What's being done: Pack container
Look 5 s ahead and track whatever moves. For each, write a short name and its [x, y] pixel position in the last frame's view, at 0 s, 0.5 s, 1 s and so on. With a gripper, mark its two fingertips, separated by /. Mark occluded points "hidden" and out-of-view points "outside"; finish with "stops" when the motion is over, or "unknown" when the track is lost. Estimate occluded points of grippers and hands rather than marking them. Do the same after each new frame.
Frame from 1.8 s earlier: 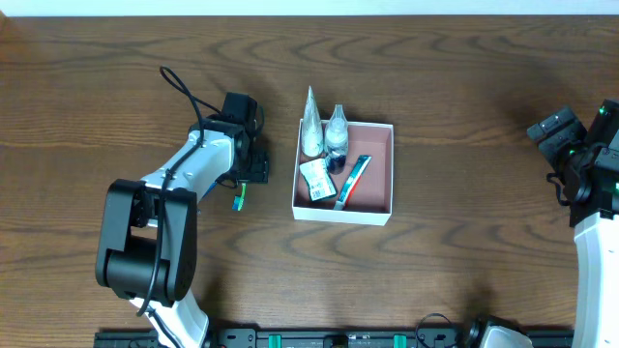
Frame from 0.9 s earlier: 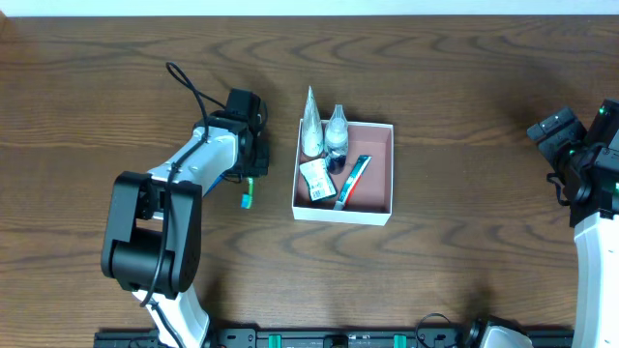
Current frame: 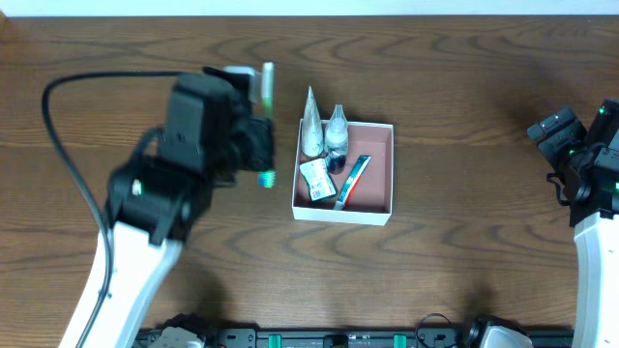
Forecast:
green and white toothbrush: [267, 125] [387, 143] hidden hidden hidden hidden [381, 178] stops
robot's left gripper: [267, 127]/[268, 128] [385, 144]/[386, 144] [372, 153]/[373, 154] [362, 157]/[363, 158] [360, 165]/[361, 165] [356, 165]/[366, 167] [351, 165]/[362, 167] [221, 153]/[247, 156] [169, 189]/[199, 181] [188, 196]/[217, 193] [193, 194]/[220, 193]

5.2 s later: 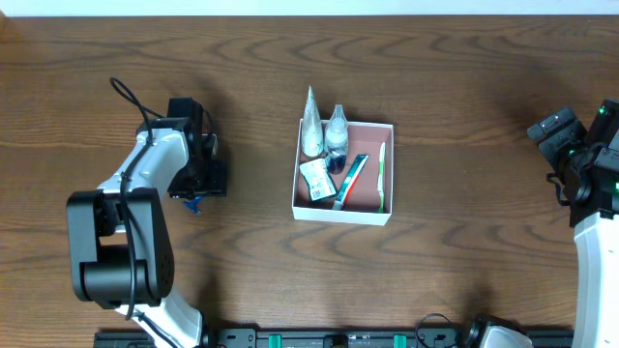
blue razor: [207, 189] [210, 191] [213, 193] [216, 192] [225, 170] [236, 141] hidden hidden hidden hidden hidden
robot's left gripper: [194, 193]/[221, 193] [204, 195]/[216, 195] [210, 196]/[222, 195] [213, 200]/[223, 199] [217, 202]/[218, 202] [260, 122]/[261, 122] [385, 137]/[387, 137] [381, 155]/[383, 155] [378, 163]/[379, 164] [374, 163]/[384, 165] [368, 161]/[381, 165]

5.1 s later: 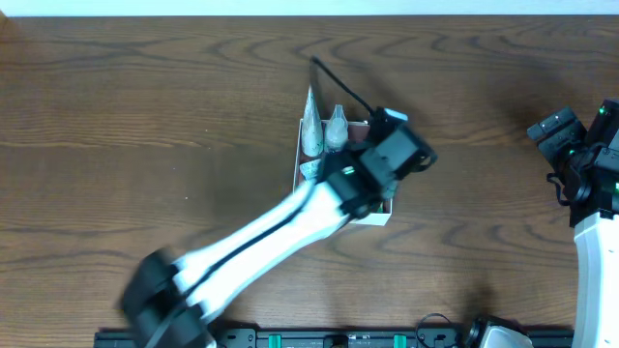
robot's left gripper: [360, 153]/[382, 161] [267, 177]/[324, 203] [210, 222]/[266, 252] [203, 200]/[258, 207] [178, 171]/[234, 180] [175, 186]/[228, 191] [168, 196]/[220, 197] stops
robot's right gripper: [547, 121]/[579, 164] [547, 121]/[579, 164] [547, 121]/[578, 164] [547, 121]/[578, 164] [547, 121]/[578, 164] [547, 121]/[578, 164] [547, 121]/[578, 164] [547, 121]/[578, 164] [548, 122]/[579, 165] [514, 132]/[564, 155] [459, 185]/[512, 183]

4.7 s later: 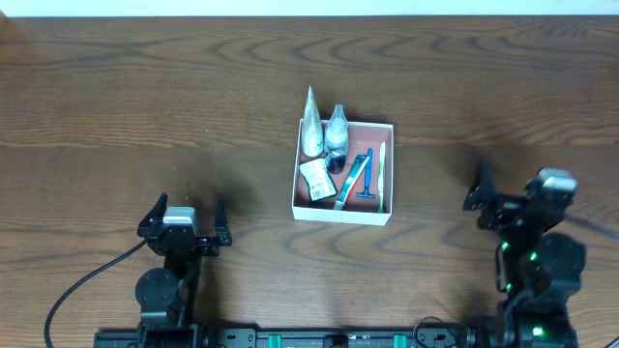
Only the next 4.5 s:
robot's right gripper: [482, 163]/[536, 171] [450, 192]/[502, 187] [444, 197]/[494, 191] stops

